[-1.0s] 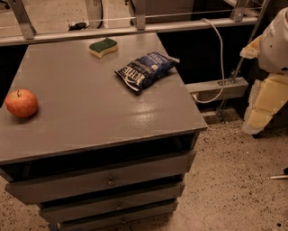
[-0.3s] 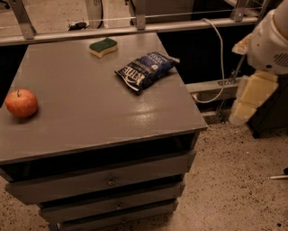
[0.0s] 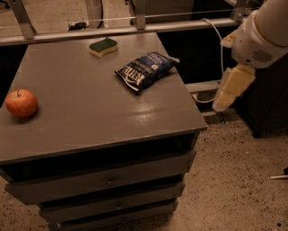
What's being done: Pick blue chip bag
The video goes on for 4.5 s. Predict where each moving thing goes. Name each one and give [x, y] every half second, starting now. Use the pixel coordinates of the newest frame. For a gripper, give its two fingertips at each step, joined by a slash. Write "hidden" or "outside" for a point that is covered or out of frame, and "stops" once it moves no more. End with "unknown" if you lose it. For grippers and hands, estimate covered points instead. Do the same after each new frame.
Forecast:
blue chip bag: [146, 71] [146, 71] [146, 71] [146, 71] [146, 71] [145, 70] [144, 69] [142, 67] [145, 59] [147, 47]
robot gripper: [218, 108]/[222, 43] [200, 95]/[210, 38] [182, 81]/[198, 33] [170, 78]/[186, 37] [162, 77]/[178, 42] [157, 77]/[171, 47] [153, 73]/[162, 54] [157, 65]/[158, 57] [162, 53]/[161, 50] [166, 42]/[165, 38]

